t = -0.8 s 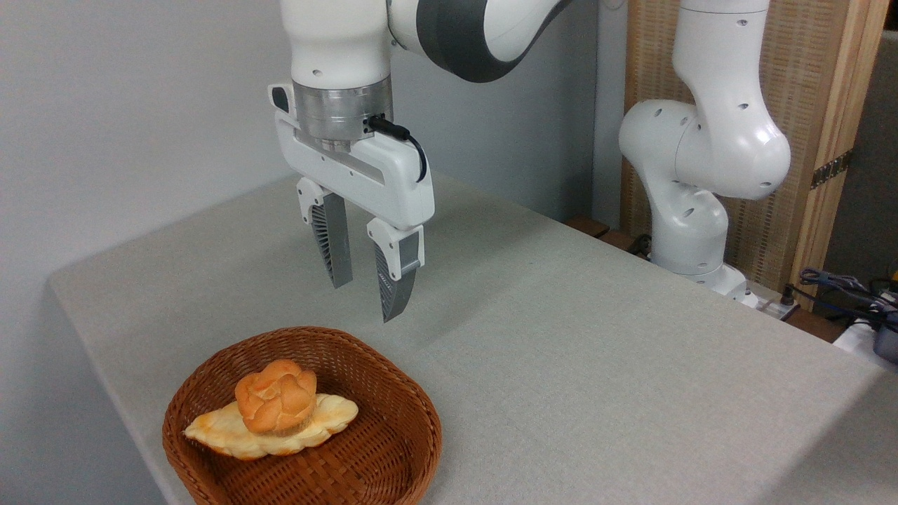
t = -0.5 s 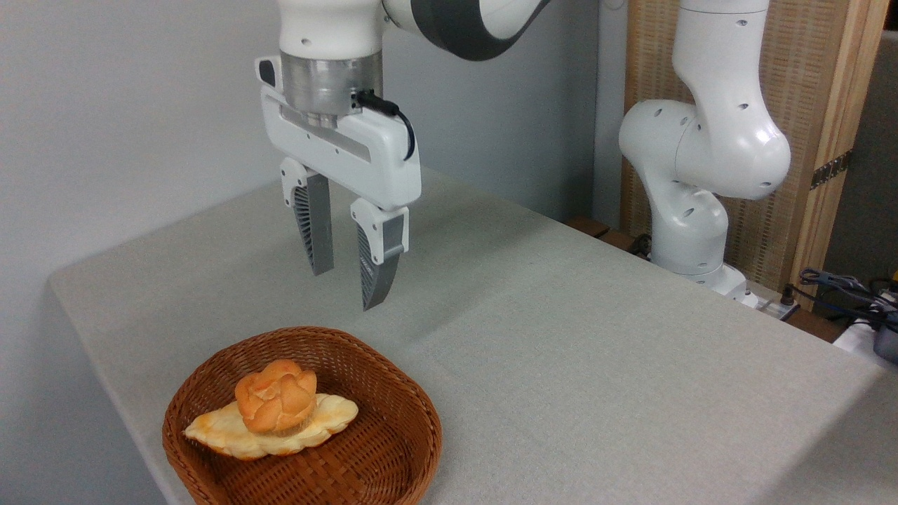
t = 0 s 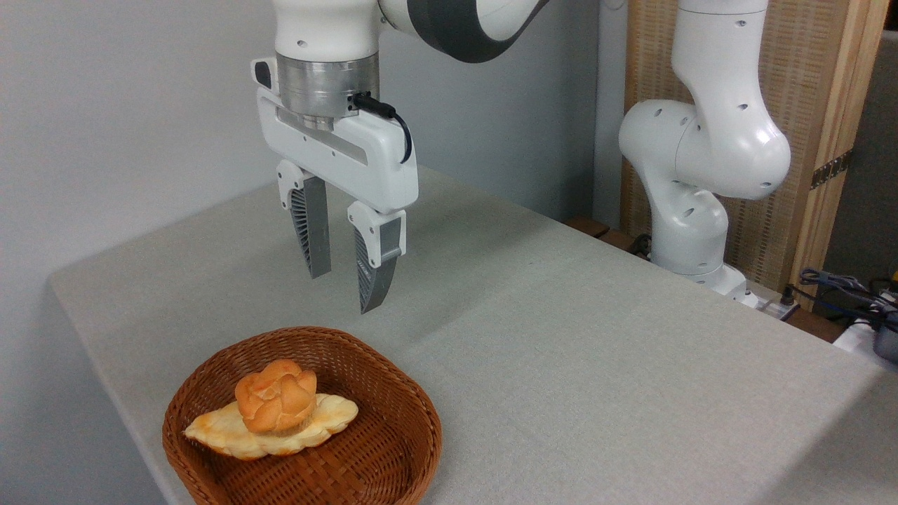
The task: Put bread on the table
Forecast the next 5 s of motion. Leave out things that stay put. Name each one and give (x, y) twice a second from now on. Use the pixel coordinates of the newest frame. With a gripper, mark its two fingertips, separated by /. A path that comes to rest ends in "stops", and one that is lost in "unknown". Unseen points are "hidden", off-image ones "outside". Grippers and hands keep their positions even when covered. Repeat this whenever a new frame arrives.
round orange bread roll: (276, 397) (276, 397) (276, 397) (276, 397) (276, 397) (276, 396) (272, 388) (269, 385) (292, 338) (353, 299) (394, 303)
robot gripper: (319, 275)/(365, 311) (319, 275)/(365, 311) (319, 275)/(365, 311) (302, 280)/(347, 317) (262, 334)/(307, 378) (255, 378)/(300, 421) (255, 381)/(297, 428) (258, 381)/(284, 416) (281, 332)/(301, 359) (342, 293)/(363, 317) (384, 297)/(407, 320)

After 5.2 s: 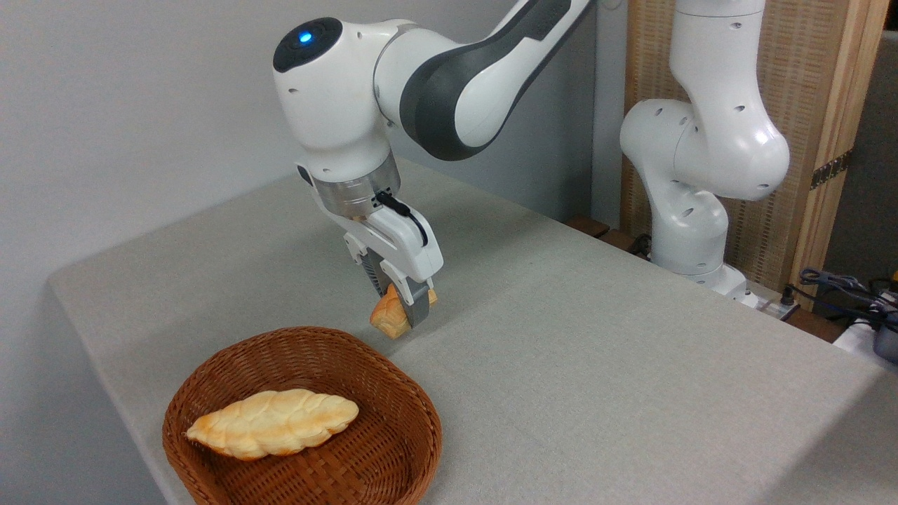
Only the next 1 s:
round orange bread roll: (401, 309) (418, 332) (418, 332)
robot gripper: (391, 303)/(415, 325) (384, 300)/(422, 334) (337, 271)/(375, 307)

